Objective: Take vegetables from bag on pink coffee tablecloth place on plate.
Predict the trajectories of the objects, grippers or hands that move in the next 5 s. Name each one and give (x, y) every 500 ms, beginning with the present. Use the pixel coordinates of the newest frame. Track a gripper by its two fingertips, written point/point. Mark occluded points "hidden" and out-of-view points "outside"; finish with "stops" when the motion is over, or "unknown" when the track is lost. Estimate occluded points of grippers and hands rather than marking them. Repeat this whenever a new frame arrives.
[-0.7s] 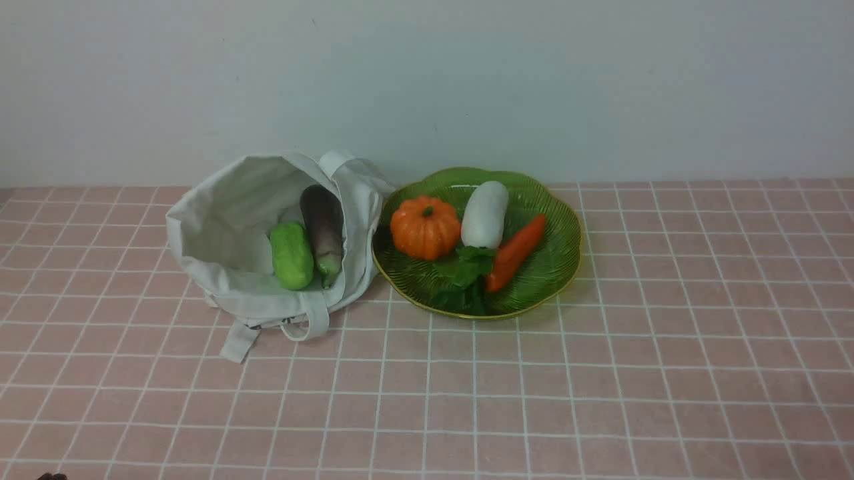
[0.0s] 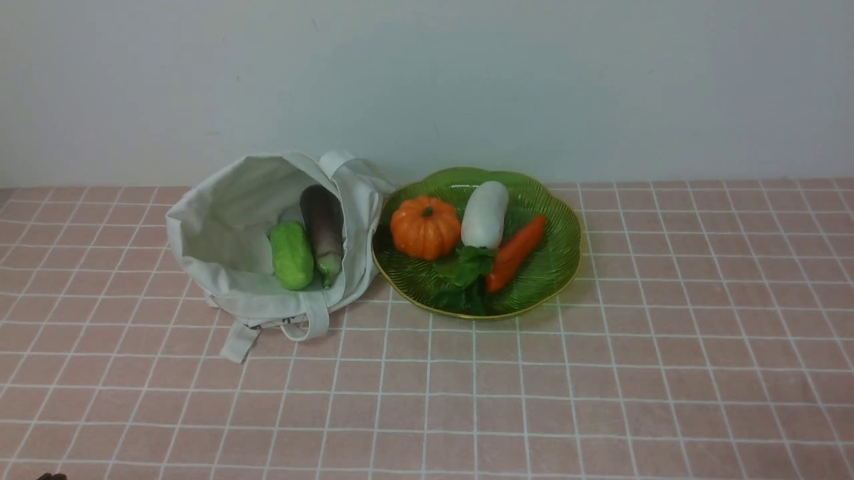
green cucumber: (291, 255) (291, 255) (291, 255) (291, 255) (291, 255) (291, 255) (290, 251) (288, 245) (271, 183) (402, 197) (468, 199)
robot's left gripper: outside outside outside (98, 349)/(98, 349) (246, 284)/(246, 284) (284, 246)/(303, 242) (276, 251)/(313, 243) (284, 253)/(300, 251) (265, 196)/(286, 198) (412, 205)/(433, 210) (459, 214)/(476, 219)

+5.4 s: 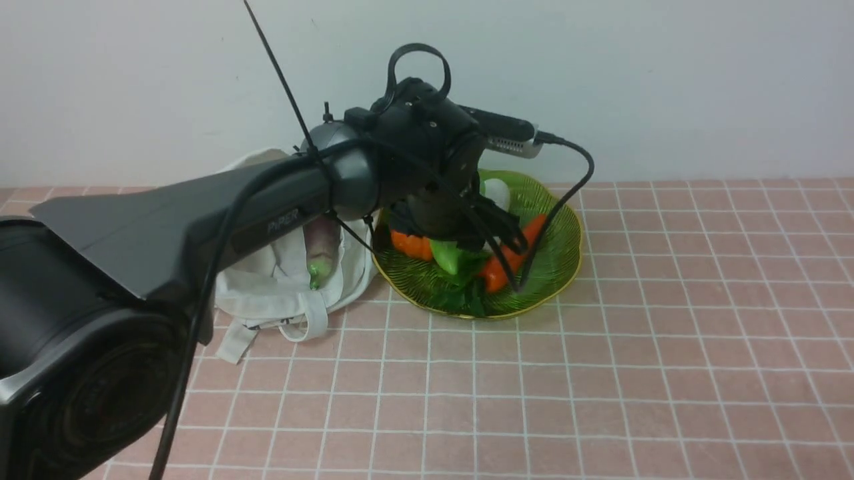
green cucumber: (459, 228) (455, 245) stops
robot's left gripper: (439, 224)/(476, 232) (373, 62)/(398, 70) (226, 239)/(226, 239) (302, 382)/(302, 382) (285, 437)/(285, 437) (85, 445)/(85, 445) outside outside stops

